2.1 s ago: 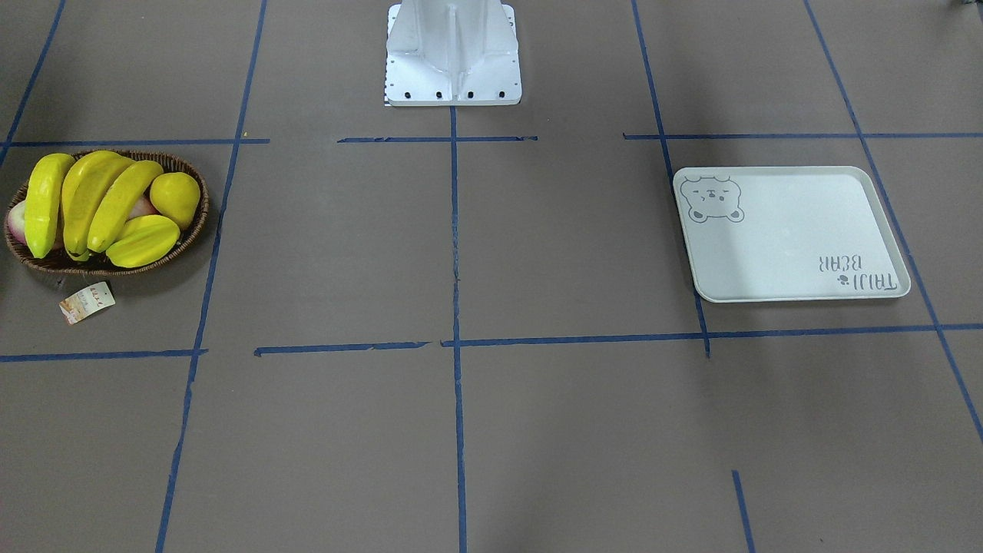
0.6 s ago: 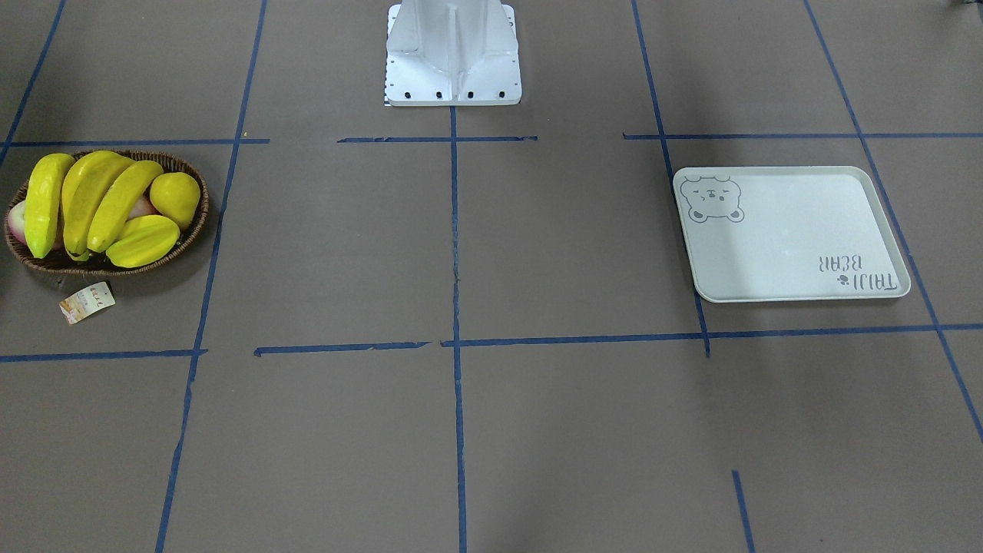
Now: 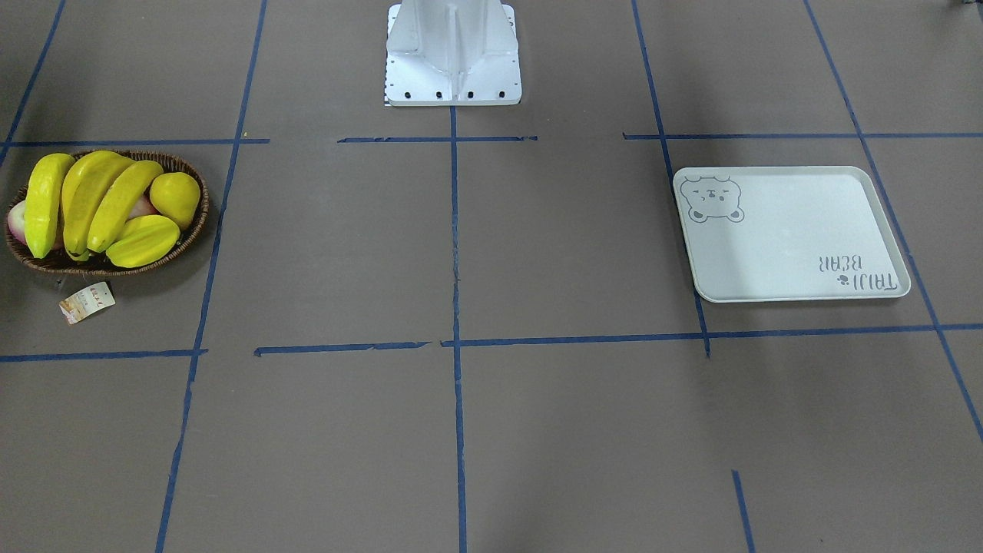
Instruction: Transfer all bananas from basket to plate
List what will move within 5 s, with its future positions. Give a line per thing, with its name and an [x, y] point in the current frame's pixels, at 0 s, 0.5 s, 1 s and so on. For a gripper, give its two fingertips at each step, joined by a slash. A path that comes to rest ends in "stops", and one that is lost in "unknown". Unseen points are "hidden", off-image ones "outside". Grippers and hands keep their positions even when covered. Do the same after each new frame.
slender yellow banana: [45, 201] [45, 201] [45, 201] [45, 201] [45, 201] [44, 202] [42, 202] [32, 187] [22, 172] [12, 156] [10, 150]
robot's right gripper: outside outside outside [43, 160]/[3, 167] [59, 161]/[19, 169] [61, 168]/[22, 174] [64, 171]/[26, 177] [60, 174]/[39, 177] [52, 162]/[31, 166] [29, 124]/[7, 128] outside

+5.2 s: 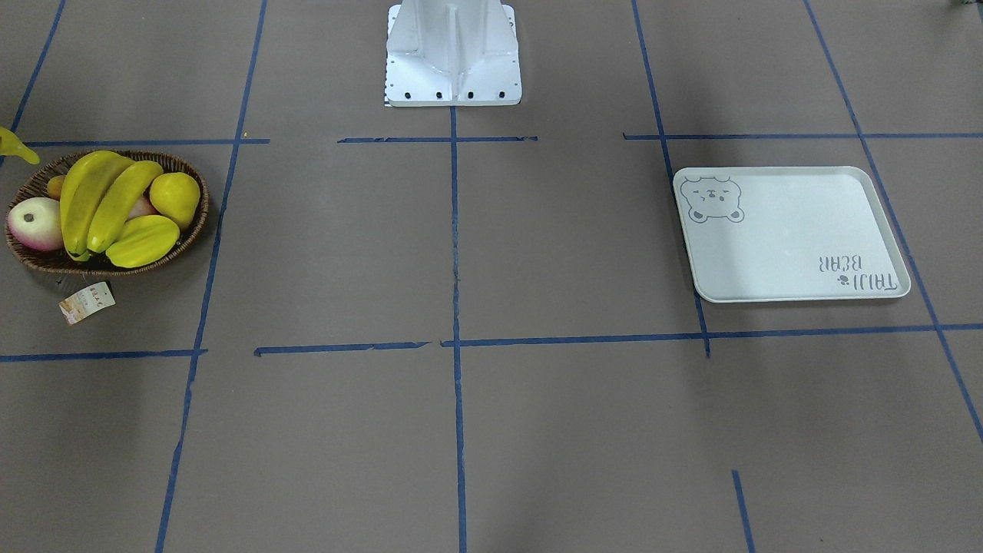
slender yellow banana: [9, 147] [198, 198] [324, 202] [408, 174] [466, 154] [477, 146] [488, 138] [558, 155] [638, 176] [719, 198] [762, 210]
robot's left gripper: outside outside [919, 257]/[867, 252] [725, 275]/[682, 272] [584, 200]/[547, 189] [501, 147]/[462, 128] [488, 145]/[457, 130] [486, 149]/[472, 143] [530, 166]/[516, 162] [693, 215]/[680, 214] [800, 227]/[786, 229]
robot's right gripper: outside [199, 179]/[174, 189] [370, 156]/[346, 163] [452, 135]/[429, 143] [483, 111]/[461, 122] [496, 97]/[475, 110] [499, 92]/[478, 105] [504, 80]/[471, 102] [507, 57]/[453, 94] [465, 64]/[411, 99] [438, 87]/[382, 116]

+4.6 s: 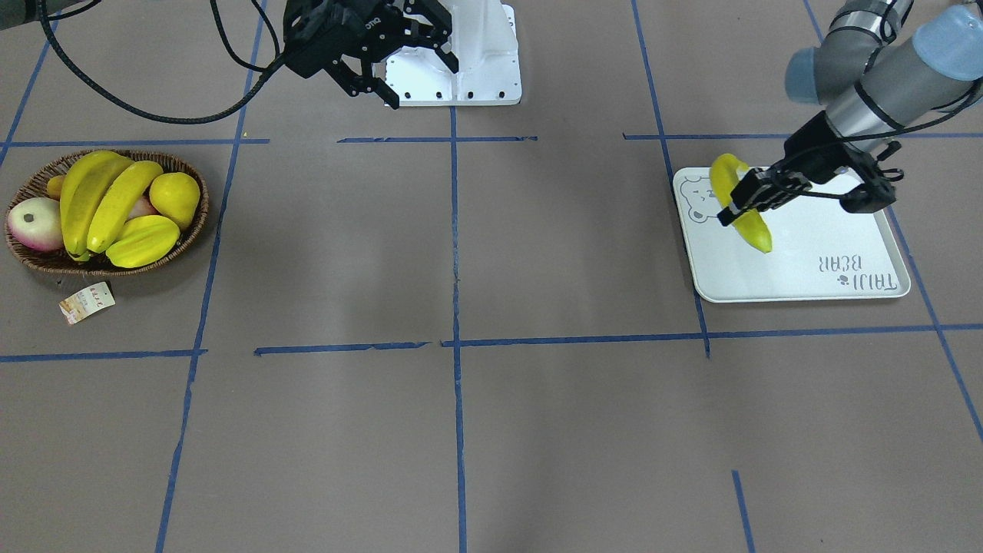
slender yellow banana: [739, 203] [770, 213] [801, 223] [832, 233] stops
robot's left gripper: [728, 221]/[715, 221] [810, 228]/[796, 232] [839, 243]/[824, 247] [873, 243]/[843, 248] [895, 232]/[853, 238] [887, 230]/[843, 236] [882, 231]/[838, 236] [877, 232]/[833, 237] stops
robot's right gripper: [456, 69]/[402, 103] [435, 90]/[379, 119] [431, 95]/[375, 122] [429, 97]/[373, 124] [362, 115]/[308, 134] [266, 146]/[214, 150] [196, 171]/[137, 160] [177, 189]/[115, 171] [171, 201]/[112, 181] [151, 199]/[102, 180] [155, 195]/[109, 177]

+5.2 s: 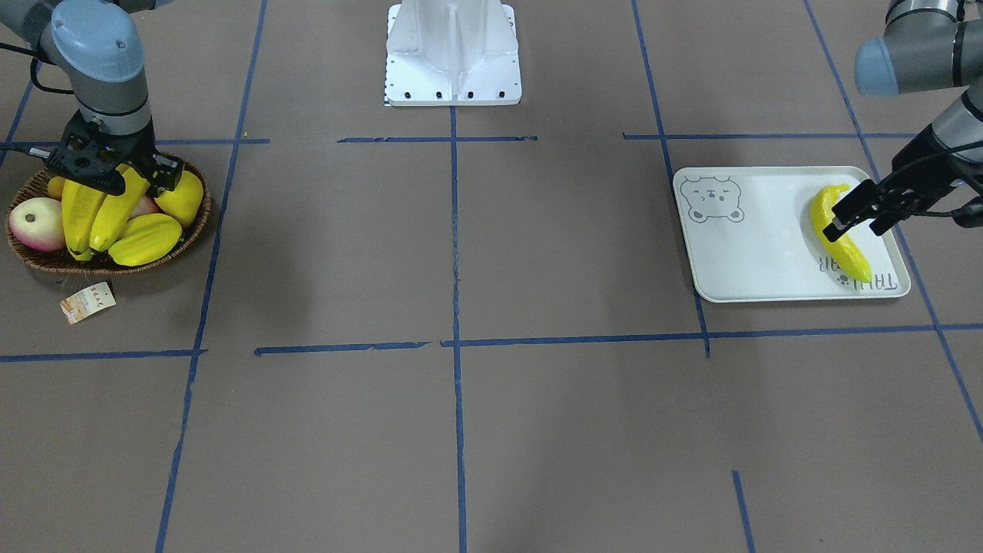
dark-tipped yellow banana: [118, 203] [114, 204] [104, 194] [92, 182] [91, 170] [219, 159] [347, 149] [474, 138] [493, 135] [503, 133] [508, 133]
robot's left gripper: [872, 232]/[828, 238] [872, 233]/[828, 238] [871, 232]/[827, 237] [872, 232]/[828, 237] [870, 232]/[827, 237] [835, 238]/[791, 239] [721, 222]/[683, 221] [596, 175]/[558, 171] [555, 158]/[515, 152] [527, 146]/[485, 137] [511, 144]/[483, 137]
robot's right gripper: [159, 193]/[114, 177] [154, 191]/[113, 176] [148, 189]/[116, 177] [124, 177]/[98, 166] [125, 145]/[93, 136] [280, 130]/[251, 131] [417, 120]/[394, 131] [480, 112]/[458, 125] [502, 108]/[479, 122] stops

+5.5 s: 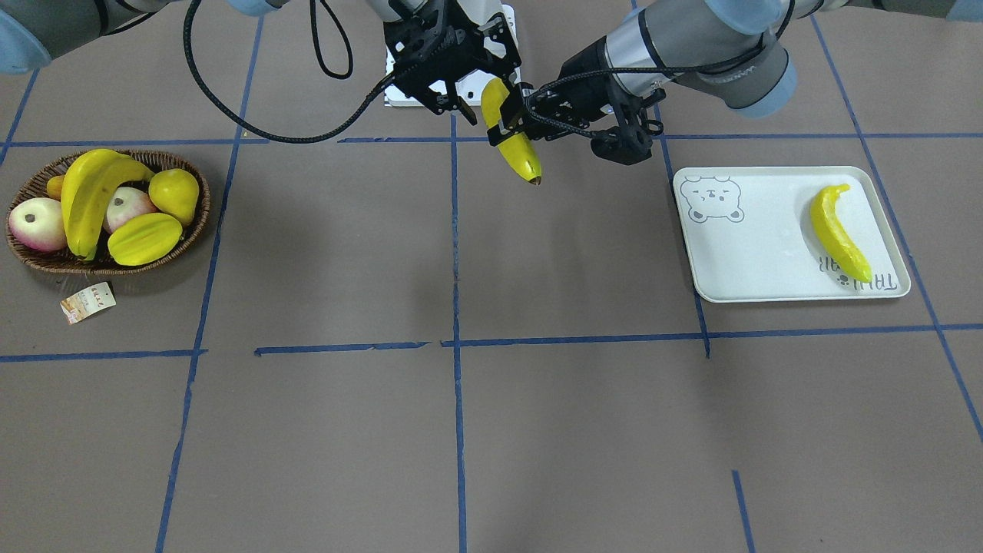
dark-tipped yellow banana: [511, 132] [604, 164] [697, 197] [757, 212] [808, 222] [818, 229] [818, 234] stops
robot's left gripper: [506, 144]/[491, 140] [538, 167]/[523, 166] [679, 216]/[666, 218] [787, 221]/[774, 224] [819, 237]/[805, 240] [840, 233]/[802, 240] [846, 210]/[803, 215] [837, 201]/[794, 205] [833, 203]/[790, 206] stops
robot's right gripper: [515, 97]/[478, 120] [521, 75]/[464, 110] [462, 109]/[404, 139] [416, 142]/[357, 166] [407, 151]/[348, 172] [387, 161]/[326, 180] [292, 164]/[226, 174] [185, 146]/[118, 148] [144, 154]/[83, 153] [143, 178]/[90, 171] [136, 186]/[93, 178]

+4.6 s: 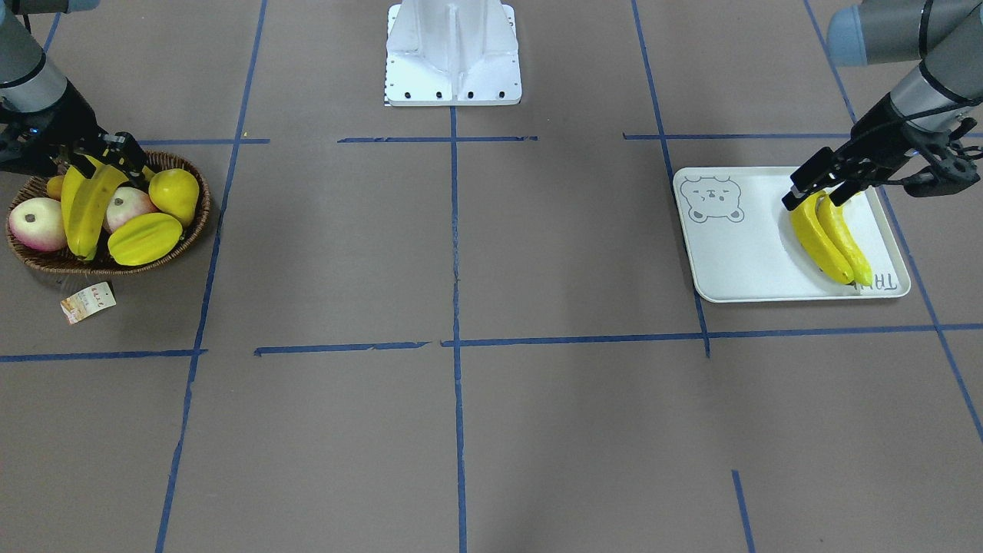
thick yellow banana: [97, 203] [97, 203] [96, 203] [96, 203] [95, 204] [94, 205] [92, 197] [90, 183] [105, 171] [216, 167] [328, 163]
robot's left gripper: [831, 203]/[787, 206] [829, 204]/[785, 207] [829, 204]/[785, 207] [829, 204]/[784, 207] [829, 204]/[785, 207] [829, 204]/[785, 207] [829, 204]/[785, 207] [829, 204]/[785, 208] [829, 204]/[785, 208] [814, 207]/[769, 208] [702, 213]/[656, 210]
robot's right gripper: [142, 182]/[92, 174] [135, 186]/[92, 178] [134, 180]/[90, 172] [126, 179]/[82, 169] [131, 183]/[96, 176] [130, 184]/[99, 178] [130, 189]/[99, 182] [130, 185]/[106, 181] [110, 143]/[86, 140] [160, 129]/[133, 132] [319, 149]/[292, 157]

